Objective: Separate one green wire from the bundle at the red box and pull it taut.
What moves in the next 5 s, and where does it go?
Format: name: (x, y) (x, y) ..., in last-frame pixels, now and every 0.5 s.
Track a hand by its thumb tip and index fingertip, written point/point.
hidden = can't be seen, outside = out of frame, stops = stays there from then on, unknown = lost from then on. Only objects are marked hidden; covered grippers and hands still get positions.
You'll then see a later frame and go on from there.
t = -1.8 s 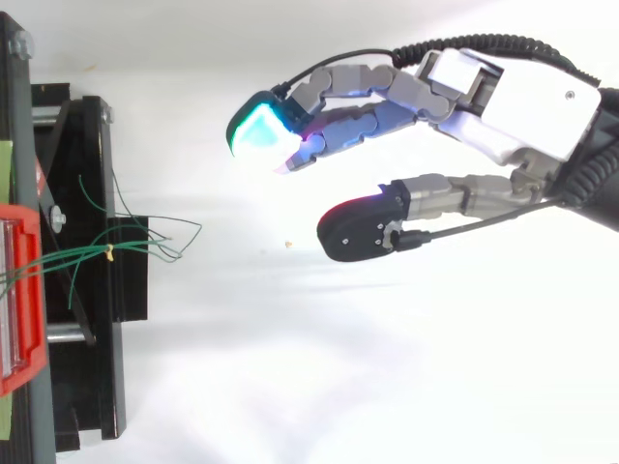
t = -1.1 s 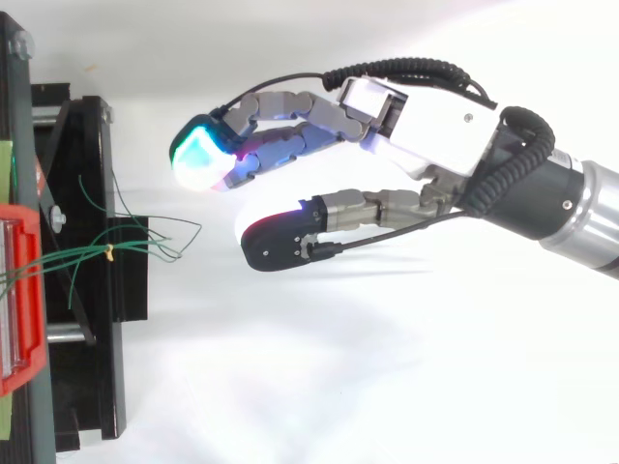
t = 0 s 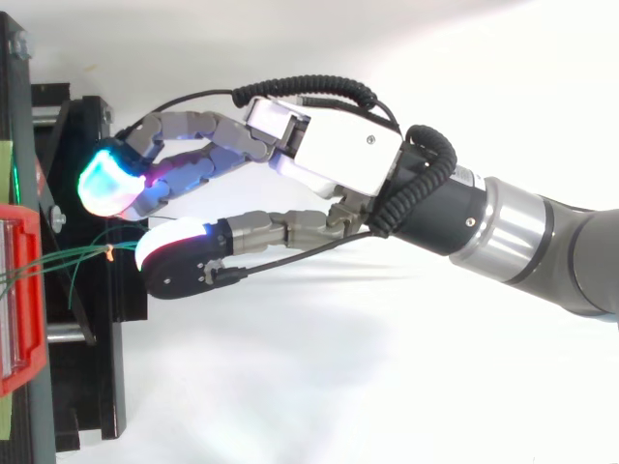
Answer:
single green wire: (112, 244) (112, 244) (116, 253) (118, 261) (121, 269) (124, 277) (133, 285) (143, 293) (147, 304) (148, 315) (149, 326)
green wire bundle: (101, 247) (101, 247) (103, 257) (105, 266) (107, 276) (110, 286) (117, 294) (127, 303) (132, 312) (133, 322) (133, 332)
robot hand: (141, 253)/(101, 211) (151, 251)/(122, 212) (153, 311)/(118, 254) (141, 320)/(110, 270) (128, 328)/(102, 285) (118, 329)/(100, 302) (117, 324)/(107, 313) (126, 335)/(122, 322) (132, 346)/(133, 331) (135, 351)/(138, 340) (138, 357)/(143, 349)

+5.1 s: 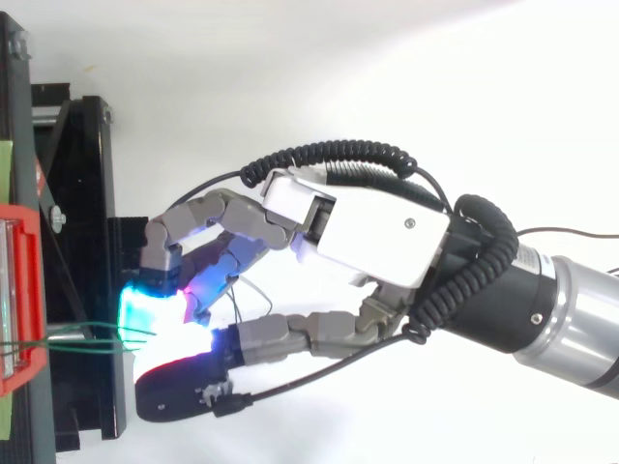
single green wire: (149, 329) (147, 336) (159, 340) (154, 342) (152, 340) (151, 338) (153, 340) (154, 341) (160, 339) stops
green wire bundle: (133, 334) (133, 346) (139, 350) (138, 351) (137, 350) (136, 348) (138, 349) (139, 348) (145, 347) stops
robot hand: (138, 358)/(144, 351) (144, 385)/(140, 360) (139, 383)/(141, 364) (146, 392)/(142, 368) (141, 381)/(144, 366) (134, 364)/(147, 362) (141, 376)/(147, 362) (149, 389)/(149, 365) (152, 380)/(161, 361) (156, 379)/(166, 361) (161, 384)/(168, 360)

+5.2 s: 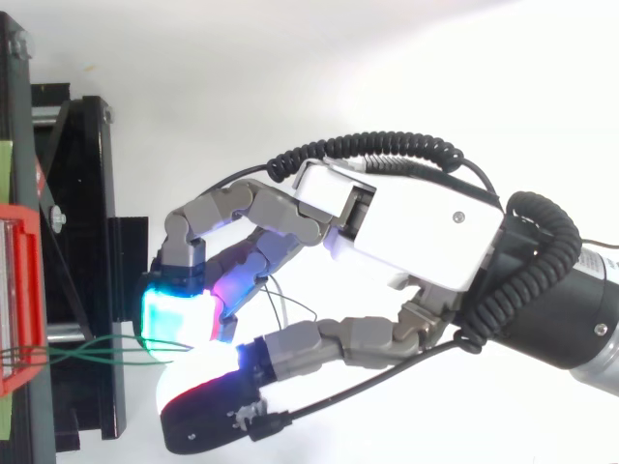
single green wire: (164, 338) (162, 335) (161, 330) (162, 330) (162, 330) (162, 330) (162, 330) (162, 330) (164, 335) (167, 330) (169, 324)
green wire bundle: (150, 345) (149, 345) (146, 341) (148, 341) (145, 341) (138, 342) (132, 344) (133, 352) (135, 352) (133, 349) (131, 346)
robot hand: (162, 387)/(169, 359) (171, 388)/(162, 358) (150, 367)/(162, 352) (152, 364)/(164, 352) (152, 361)/(164, 352) (150, 356)/(164, 352) (148, 354)/(164, 352) (151, 361)/(165, 352) (158, 371)/(167, 356) (159, 363)/(171, 350) (160, 354)/(173, 346)

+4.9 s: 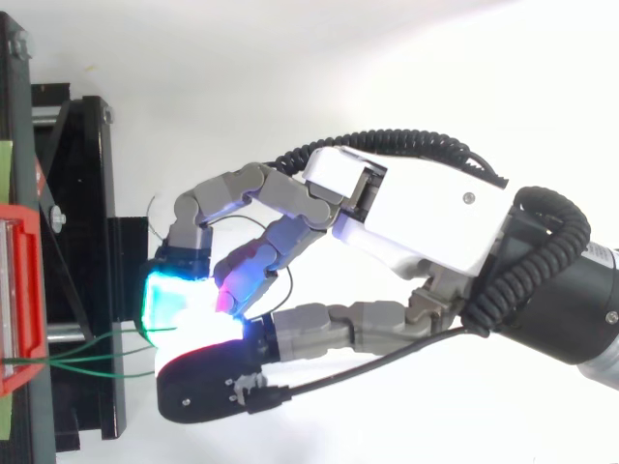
single green wire: (168, 325) (170, 319) (172, 314) (172, 315) (173, 314) (178, 307) (176, 303) (177, 306) stops
green wire bundle: (132, 346) (131, 344) (131, 342) (128, 341) (127, 339) (118, 329) stops
robot hand: (161, 356)/(173, 346) (159, 348)/(173, 345) (157, 339)/(173, 343) (157, 339)/(175, 344) (165, 336)/(182, 340) (196, 323)/(208, 325) (195, 319)/(205, 322) (195, 324)/(205, 327) stops

